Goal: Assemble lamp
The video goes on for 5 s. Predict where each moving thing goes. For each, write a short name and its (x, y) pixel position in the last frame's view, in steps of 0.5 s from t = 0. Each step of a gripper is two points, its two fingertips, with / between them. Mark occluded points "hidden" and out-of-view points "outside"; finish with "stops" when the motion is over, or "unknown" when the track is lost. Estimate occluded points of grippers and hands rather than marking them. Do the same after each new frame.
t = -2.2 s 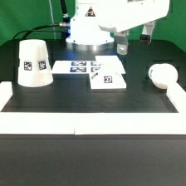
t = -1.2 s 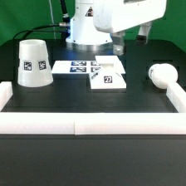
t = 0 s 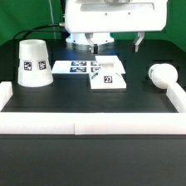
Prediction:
white lamp base: (108, 74) (108, 74) (108, 74) (108, 74) (108, 74) (108, 74) (108, 74) (110, 77) (117, 85) (133, 93) (147, 100)
gripper: (97, 53)/(130, 52) (95, 54)/(126, 53) (95, 55)/(126, 54) (93, 59)/(122, 58) (92, 64)/(121, 62) (95, 64)/(118, 63) (96, 64)/(118, 63) (99, 67)/(121, 65) (105, 75)/(129, 73) (119, 82)/(145, 79) (135, 88)/(163, 85)

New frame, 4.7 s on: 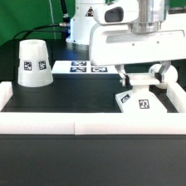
white lamp base: (141, 97) (152, 102) (156, 105) (157, 106) stops
gripper: (126, 84)/(153, 82) (141, 91)/(169, 88) (147, 95)/(176, 92) (140, 87)/(175, 84) (134, 70)/(166, 66) (148, 58)/(178, 55) (154, 61)/(184, 58) (154, 65)/(183, 62) (152, 64)/(181, 61) (154, 64)/(182, 62) (151, 64)/(179, 63)

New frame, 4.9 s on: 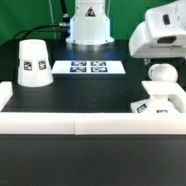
white lamp bulb: (163, 76) (163, 76) (163, 76) (163, 75) (162, 75) (162, 74) (159, 58) (158, 49) (160, 49) (159, 43) (159, 46)
gripper: (151, 64)/(179, 63) (151, 66)/(178, 65) (150, 71)/(177, 70) (148, 77)/(175, 76) (150, 78)/(172, 77) (150, 78)/(172, 77) (145, 58)/(168, 55) (145, 56)/(169, 53) (146, 55)/(171, 52) (145, 45)/(171, 41) (146, 47)/(171, 45)

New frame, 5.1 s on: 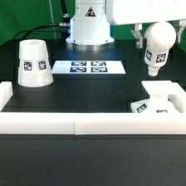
white lamp bulb: (159, 46) (162, 38) (163, 38) (163, 35) (166, 43) (167, 45) (168, 49) (167, 55) (166, 59) (165, 60) (165, 60)
gripper: (145, 47)/(171, 45) (150, 33)/(177, 31) (149, 37)/(175, 35) (148, 35)/(176, 33) (152, 42)/(179, 41) (152, 45)/(179, 43) (153, 48)/(181, 46) (153, 52)/(180, 50) (153, 58)/(179, 56) (151, 59)/(178, 57) (149, 60)/(181, 57)

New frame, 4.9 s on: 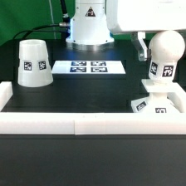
gripper: (150, 60)/(181, 57) (150, 54)/(182, 51) (150, 52)/(181, 50) (151, 55)/(182, 49) (151, 56)/(183, 51) (154, 56)/(181, 51) (151, 55)/(184, 53) (149, 53)/(183, 54) (152, 53)/(181, 57) (156, 53)/(179, 58) (149, 54)/(184, 57)

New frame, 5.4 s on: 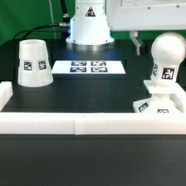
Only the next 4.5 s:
white lamp bulb: (167, 62) (167, 62) (167, 62) (166, 62) (165, 62) (165, 63) (164, 63) stops
gripper: (146, 55)/outside (149, 56)/outside (153, 59)/(182, 51) (156, 60)/(178, 51) (156, 59)/(176, 53) (150, 58)/(181, 54) (147, 56)/(182, 56) (150, 55)/(181, 59) (151, 54)/(178, 60) (147, 55)/(182, 60)

